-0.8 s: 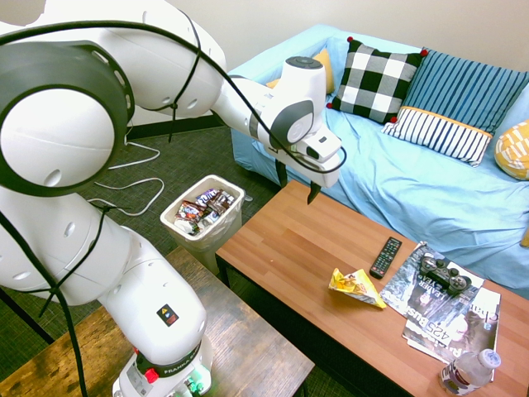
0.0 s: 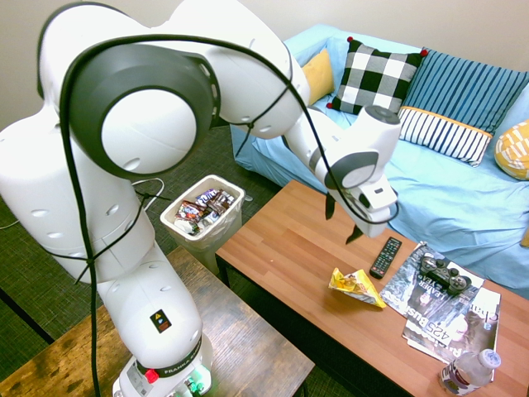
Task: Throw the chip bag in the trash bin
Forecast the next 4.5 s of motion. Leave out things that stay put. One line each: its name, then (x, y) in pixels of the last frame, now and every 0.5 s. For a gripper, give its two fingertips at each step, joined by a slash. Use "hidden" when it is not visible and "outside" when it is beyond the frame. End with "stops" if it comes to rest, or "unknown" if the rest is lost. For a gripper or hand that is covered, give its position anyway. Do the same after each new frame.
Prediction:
yellow chip bag: (357, 287) (357, 287) (357, 287) (357, 286) (352, 273) (341, 244) (321, 209) (254, 153) (209, 152) (204, 171)
gripper: (347, 238)/(329, 216) (361, 288)/(348, 263) (361, 300)/(350, 276) (358, 300)/(348, 276) (356, 292)/(349, 274) (359, 283)/(355, 273) (329, 215)/(328, 215) (252, 147)/(252, 147) (209, 150)/(209, 150) (204, 172)/(204, 172)

